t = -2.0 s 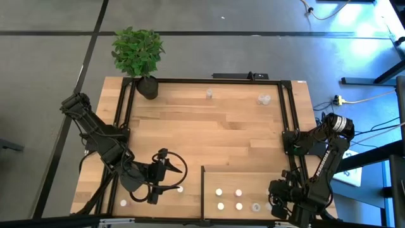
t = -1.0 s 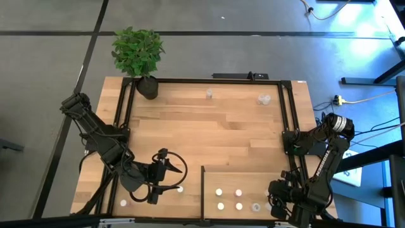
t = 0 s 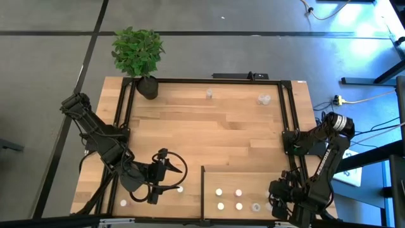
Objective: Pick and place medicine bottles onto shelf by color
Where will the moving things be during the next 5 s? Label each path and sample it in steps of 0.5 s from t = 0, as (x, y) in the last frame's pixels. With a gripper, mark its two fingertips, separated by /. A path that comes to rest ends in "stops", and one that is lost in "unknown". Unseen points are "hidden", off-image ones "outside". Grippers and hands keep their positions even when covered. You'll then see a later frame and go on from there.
robot's left gripper: (182, 173)/(180, 187) (182, 173)/(180, 187) (182, 173)/(180, 187) (182, 173)/(180, 187) (184, 170)/(181, 184) (185, 162)/(183, 175) (170, 174)/(168, 187) (176, 186)/(174, 198) (181, 186)/(180, 197) (182, 184)/(181, 195) (182, 183)/(182, 194)
robot's right gripper: (269, 198)/(271, 188) (271, 196)/(273, 186) (270, 194)/(273, 183) (252, 182)/(255, 170) (245, 173)/(249, 162) (242, 146)/(248, 137) (233, 147)/(237, 137) (233, 149)/(237, 139) (233, 149)/(237, 139) (234, 152)/(237, 141) (235, 155)/(238, 144)

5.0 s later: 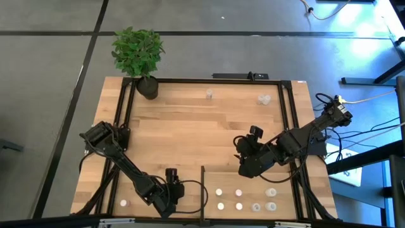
robot's left gripper: (182, 183)/(182, 194) (183, 183)/(183, 194) (182, 187)/(182, 191) (180, 188)/(180, 192) (185, 157)/(186, 161) (199, 140)/(200, 144) (206, 144)/(206, 148) (207, 144)/(208, 147) (206, 145)/(207, 149) stops
robot's right gripper: (235, 155)/(238, 144) (235, 155)/(238, 144) (235, 155)/(238, 144) (235, 155)/(238, 144) (235, 160)/(236, 148) (233, 171)/(231, 159) stops

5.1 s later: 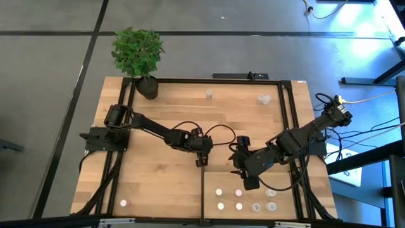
robot's left gripper: (207, 145)/(208, 151) (208, 142)/(210, 152) (207, 141)/(208, 151) (195, 132)/(197, 143) (180, 149)/(182, 161) (172, 161)/(174, 173) (171, 161)/(173, 174) (171, 161)/(174, 173) (173, 157)/(176, 169) (173, 154)/(176, 166) (173, 154)/(176, 166)
robot's right gripper: (231, 173)/(229, 160) (231, 173)/(229, 160) (231, 173)/(229, 161) (231, 173)/(229, 161) (230, 173)/(228, 161) (228, 171)/(226, 159) (217, 157)/(216, 146) (205, 152)/(204, 142) stops

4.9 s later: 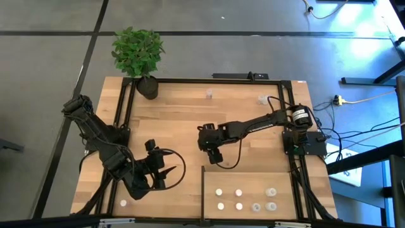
white-capped medicine bottle: hidden hidden hidden hidden hidden hidden hidden (223, 167) (222, 171) (221, 176) (219, 179)
robot's left gripper: (173, 154)/(176, 166) (173, 156)/(175, 168) (172, 156)/(175, 168) (172, 156)/(174, 168) (172, 155)/(174, 167) (171, 155)/(174, 167) (171, 154)/(174, 166) (171, 154)/(174, 166) (171, 159)/(172, 172) (174, 172)/(172, 185) (174, 172)/(172, 184)
robot's right gripper: (205, 151)/(204, 142) (205, 149)/(204, 144) (206, 151)/(206, 147) (212, 146)/(211, 141) (223, 141)/(223, 135) (238, 134)/(239, 129) (229, 152)/(230, 146) (222, 170)/(222, 164) (218, 178)/(218, 172) (218, 179)/(218, 174) (219, 181)/(218, 176)

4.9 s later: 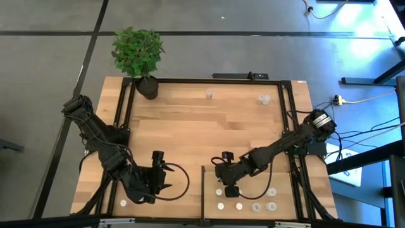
robot's left gripper: (174, 172)/(172, 184) (174, 172)/(172, 184) (174, 171)/(172, 184) (174, 171)/(172, 184) (174, 171)/(172, 184) (174, 171)/(172, 184) (174, 171)/(171, 183) (173, 171)/(171, 183) (172, 170)/(170, 182) (149, 176)/(151, 188) (134, 189)/(136, 200)
robot's right gripper: (219, 181)/(218, 176) (219, 181)/(218, 176) (217, 181)/(216, 175) (217, 182)/(216, 174) (217, 182)/(216, 173) (216, 181)/(215, 173) (219, 186)/(217, 177) (215, 181)/(213, 172) (213, 184)/(211, 175) (206, 172)/(205, 162) (204, 173)/(203, 163)

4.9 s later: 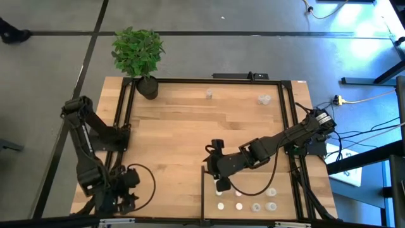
robot's left gripper: (135, 187)/(138, 198) (129, 194)/(131, 205) (124, 197)/(124, 209) (128, 195)/(127, 207) (127, 197)/(125, 209) (125, 197)/(123, 209) (126, 196)/(125, 208) (127, 196)/(126, 208) (127, 198)/(127, 206) (129, 199)/(129, 203) (141, 184)/(141, 188)
robot's right gripper: (205, 171)/(204, 162) (200, 180)/(197, 170) (199, 179)/(196, 169) (199, 179)/(196, 169) (199, 179)/(196, 169) (199, 179)/(196, 169) (199, 179)/(196, 169) (199, 179)/(196, 168) (199, 179)/(196, 169) (199, 178)/(196, 168) (204, 164)/(202, 154)

